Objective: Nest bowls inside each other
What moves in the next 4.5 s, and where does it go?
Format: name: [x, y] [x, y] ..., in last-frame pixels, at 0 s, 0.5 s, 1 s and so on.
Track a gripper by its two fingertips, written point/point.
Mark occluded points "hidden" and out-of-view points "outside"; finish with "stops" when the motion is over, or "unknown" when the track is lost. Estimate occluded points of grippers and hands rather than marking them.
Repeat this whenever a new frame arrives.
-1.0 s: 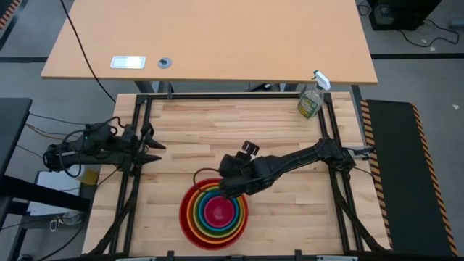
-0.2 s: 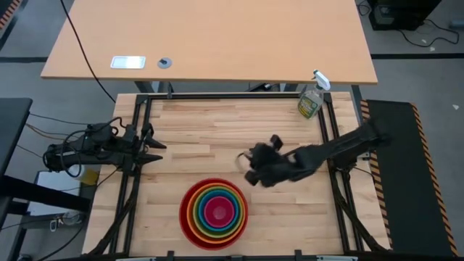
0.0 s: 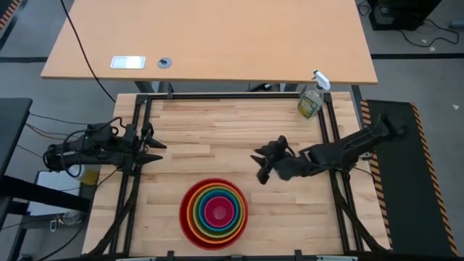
robot's left gripper: [166, 148]/[163, 157] [166, 147]/[163, 157] [166, 143]/[163, 154] [159, 142]/[156, 153] [163, 145]/[159, 155] [176, 153]/[172, 162] [183, 161]/[179, 168] stops
robot's right gripper: [250, 155]/[253, 150] [271, 144]/[273, 140] [283, 139]/[285, 136] [293, 132]/[295, 128] [299, 128]/[301, 124] stops

